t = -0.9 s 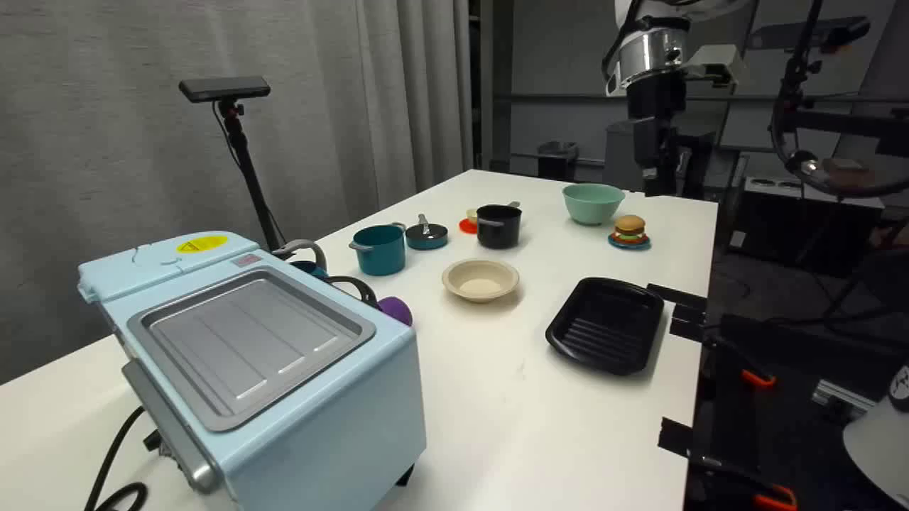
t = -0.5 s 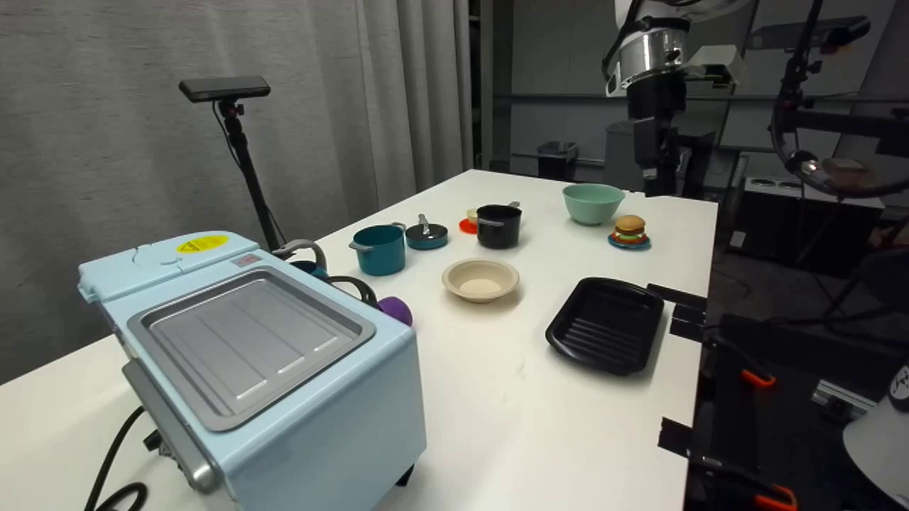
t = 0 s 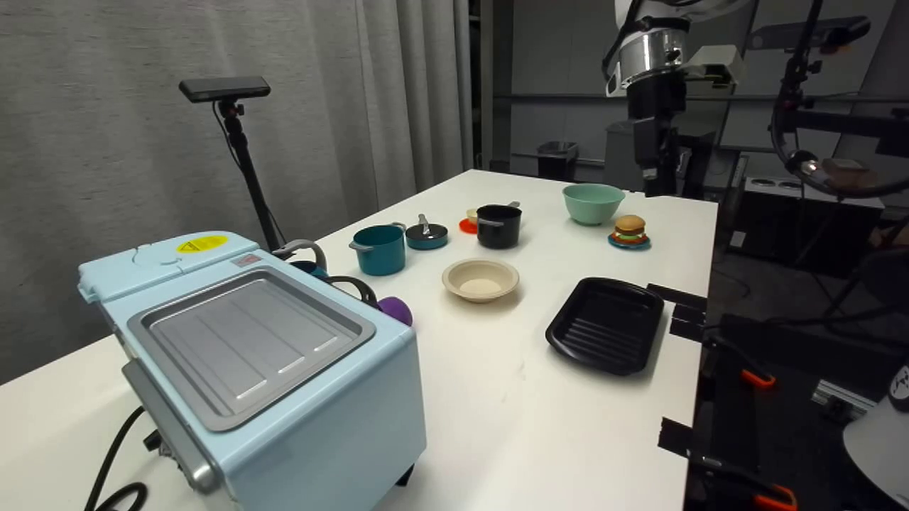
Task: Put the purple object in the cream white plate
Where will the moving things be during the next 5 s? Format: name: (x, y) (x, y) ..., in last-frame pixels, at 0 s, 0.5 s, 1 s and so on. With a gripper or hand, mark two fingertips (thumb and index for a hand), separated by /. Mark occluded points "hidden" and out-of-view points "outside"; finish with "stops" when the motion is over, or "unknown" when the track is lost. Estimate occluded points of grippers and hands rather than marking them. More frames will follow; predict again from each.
human hand: outside outside outside (895, 201)/(873, 217) (905, 251)/(885, 270) (891, 179)/(864, 200) (878, 177)/(850, 203) (864, 197)/(833, 221) (854, 210)/(820, 230) outside outside
gripper: (669, 194)/(655, 196) (636, 192)/(621, 195) (553, 158)/(534, 162) (464, 171)/(441, 180) (417, 212)/(392, 224) (412, 233)/(388, 249) (413, 246)/(392, 265) (405, 276)/(388, 297) (391, 284)/(376, 308) (395, 302)/(383, 321) (393, 304)/(389, 311)

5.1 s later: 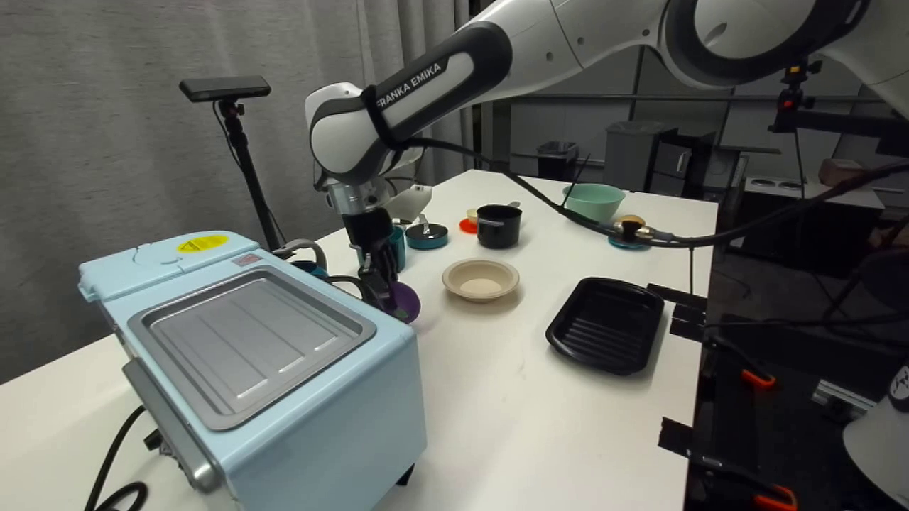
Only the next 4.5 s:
purple plush eggplant: (398, 302) (411, 257) (431, 247) (454, 246) (471, 250) (481, 262) (479, 274) stops
gripper: (397, 299)/(393, 305) (408, 255)/(406, 260) (440, 231)/(437, 236) (459, 232)/(456, 237) (471, 249)/(468, 253) (480, 257)/(476, 262) (483, 249)/(471, 266) (474, 240)/(460, 261) stops

